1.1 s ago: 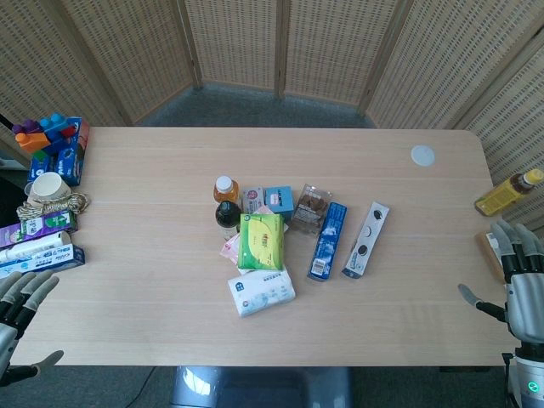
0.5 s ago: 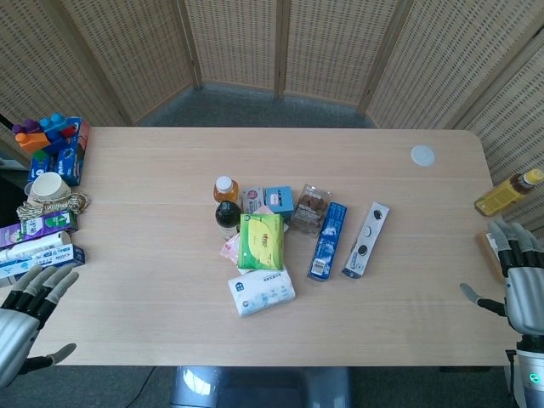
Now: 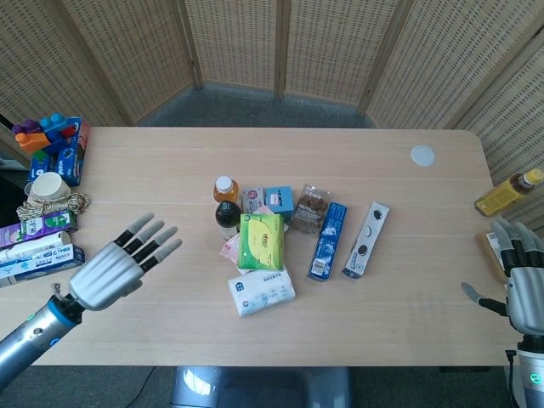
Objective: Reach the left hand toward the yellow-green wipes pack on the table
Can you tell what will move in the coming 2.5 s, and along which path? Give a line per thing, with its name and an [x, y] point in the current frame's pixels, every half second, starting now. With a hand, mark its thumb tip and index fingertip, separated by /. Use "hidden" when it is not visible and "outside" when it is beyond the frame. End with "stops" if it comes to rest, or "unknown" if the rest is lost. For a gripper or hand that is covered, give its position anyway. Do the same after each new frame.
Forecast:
dark bottle with black cap: [229, 219] [229, 219] [229, 219] [229, 219] [218, 224] [223, 224]
left hand: [140, 283]/[181, 241] [226, 268]/[258, 256] [250, 266]/[286, 257] [257, 264]/[292, 262] [262, 259]/[286, 259] [260, 253]/[286, 254]
right hand: [462, 283]/[493, 222] [466, 284]/[499, 221] [472, 283]/[508, 221] [471, 286]/[508, 223] stops

